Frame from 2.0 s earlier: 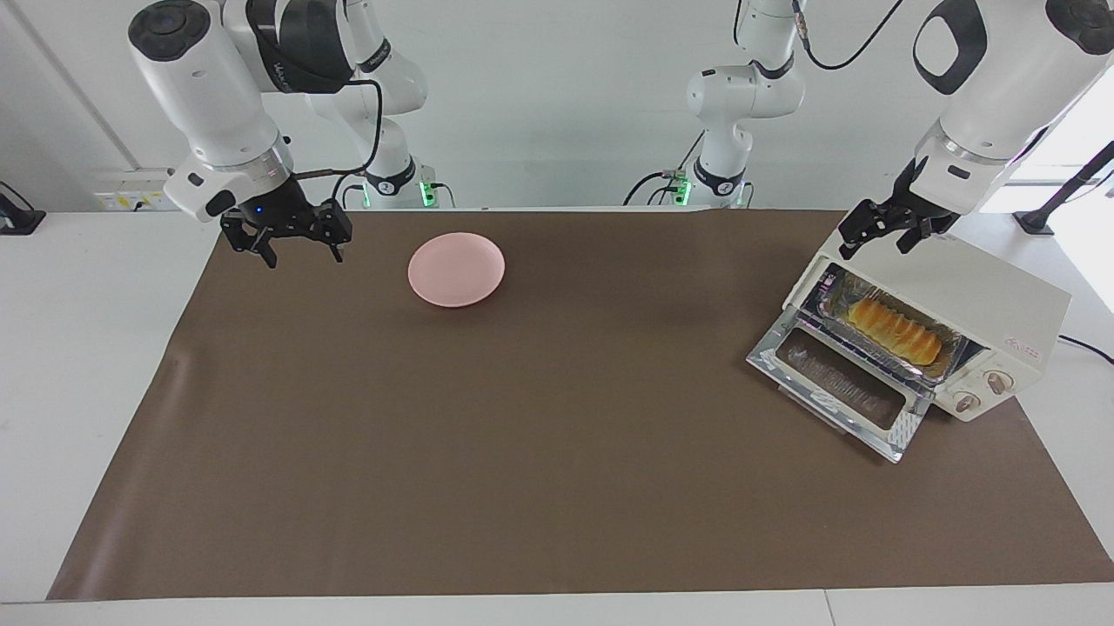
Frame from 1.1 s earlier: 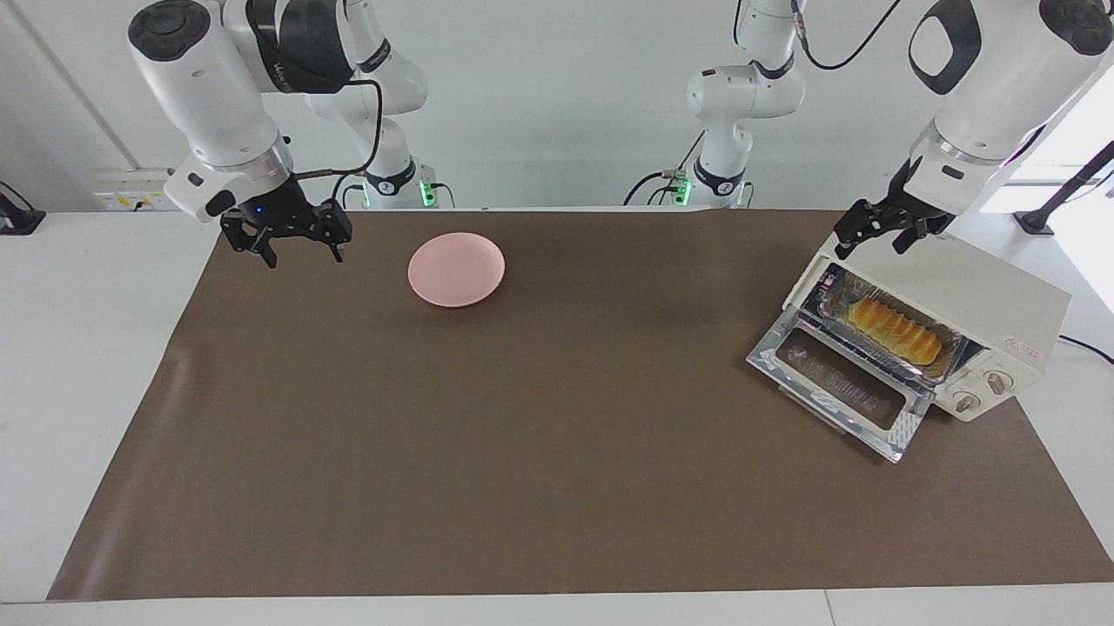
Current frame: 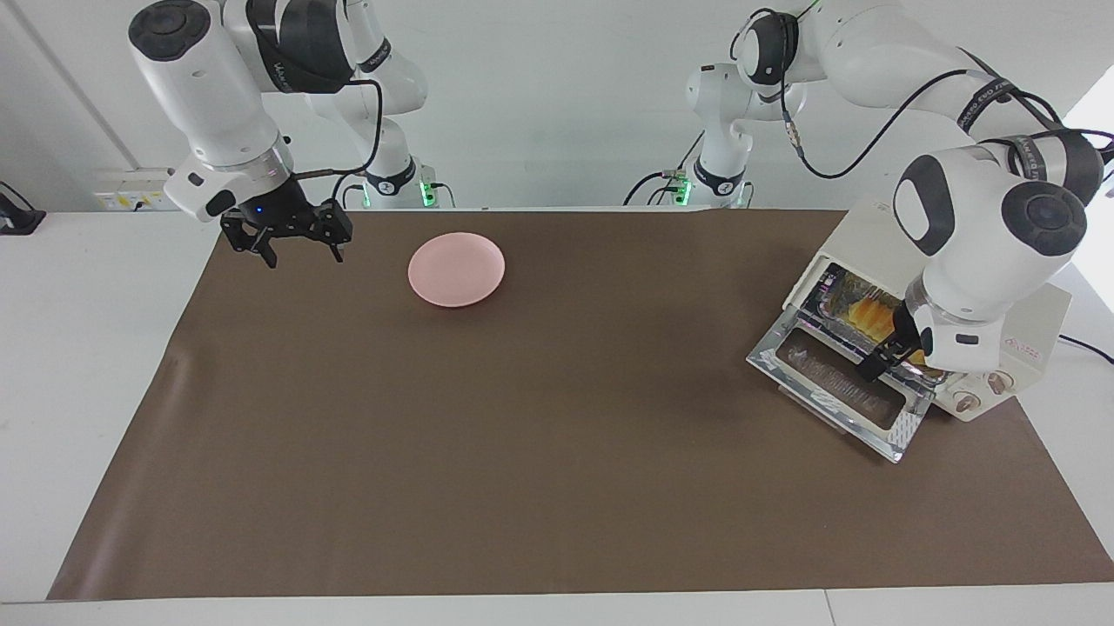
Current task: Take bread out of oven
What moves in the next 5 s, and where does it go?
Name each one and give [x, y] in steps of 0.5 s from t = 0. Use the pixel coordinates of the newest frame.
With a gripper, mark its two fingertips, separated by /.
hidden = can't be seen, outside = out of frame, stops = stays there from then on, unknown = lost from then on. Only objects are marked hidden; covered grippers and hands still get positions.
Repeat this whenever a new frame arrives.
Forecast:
yellow ridged bread loaf: [895, 330] [895, 330] [894, 331] [890, 337] [897, 359] [807, 391] [631, 365] [593, 370] stops
aluminium foil tray: [889, 330] [889, 330] [889, 331] [887, 335] [891, 356] [804, 387] [632, 357] [590, 359] [580, 360] stops
robot's left gripper: [870, 376]/[912, 342] [884, 379]/[916, 339] [863, 380]/[891, 340] [847, 375]/[862, 354] [861, 377]/[861, 376] [714, 384]/[715, 384] [579, 355]/[580, 355] [550, 353]/[552, 353] [553, 355]/[595, 349] [752, 342]/[799, 325] [868, 260]/[914, 246]
robot's right gripper: [275, 262]/[338, 257] [275, 262]/[338, 257] [275, 262]/[338, 257] [275, 262]/[338, 257] [275, 262]/[338, 257] [275, 262]/[338, 257] [275, 262]/[338, 257] [276, 261]/[338, 256] [316, 268]/[376, 260] [462, 327]/[514, 322] [521, 342]/[567, 344]

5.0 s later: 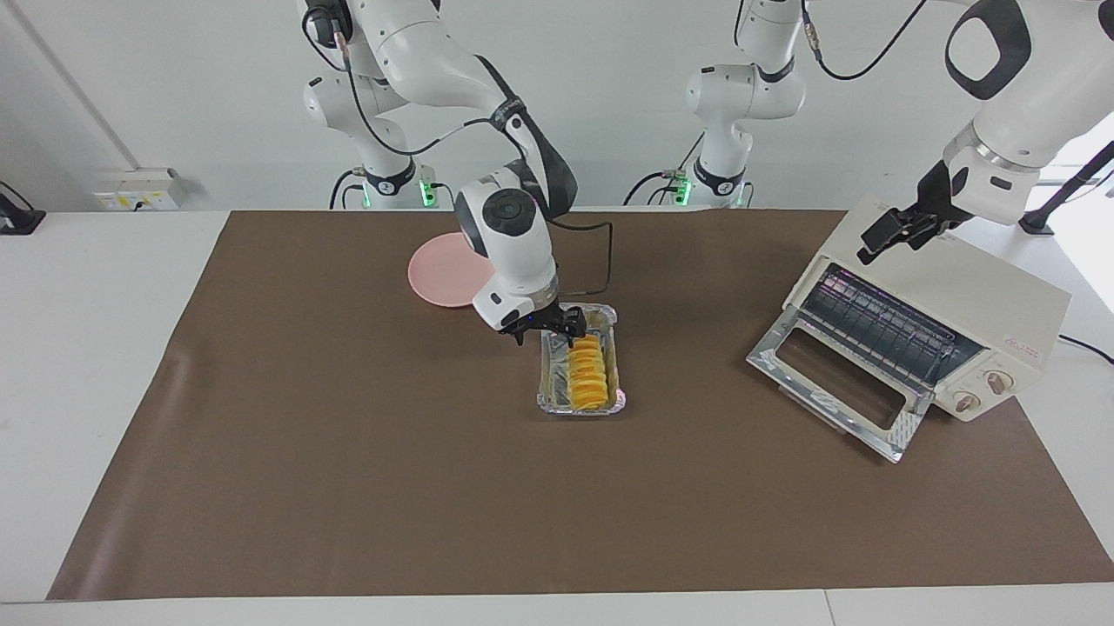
yellow ridged bread loaf: [587, 372] [587, 372] [554, 387] [486, 397] [444, 402] [447, 403] [447, 403] [447, 404] [447, 403] [434, 336] [437, 278]
aluminium foil tray: [580, 360] [580, 360] [547, 376] [477, 387] [432, 391] stops
robot's left gripper: [868, 259]/[914, 245] [853, 244]/[906, 237] [851, 235]/[903, 228] stops
robot's right gripper: [522, 343]/[568, 345] [528, 351]/[555, 354] [528, 356]/[528, 356] [410, 378]/[411, 378] [401, 373]/[417, 372] [421, 370]/[468, 366] [420, 387]/[463, 385] [433, 389]/[455, 389] [448, 380]/[452, 380] [431, 310]/[435, 310] [438, 250]/[442, 249]

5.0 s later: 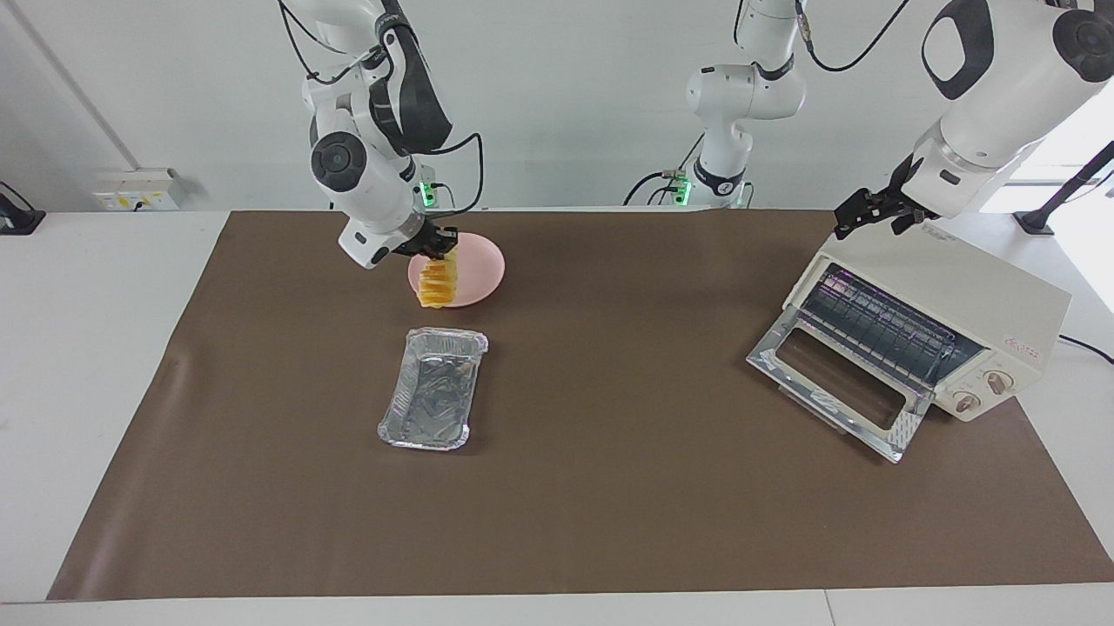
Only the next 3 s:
robot's right gripper: [437, 250]/[441, 250] [451, 258]/[454, 257] [440, 266]/[464, 263] [360, 268]/[415, 264] [305, 267]/[368, 266] [269, 261]/[331, 258] [271, 256]/[332, 255]

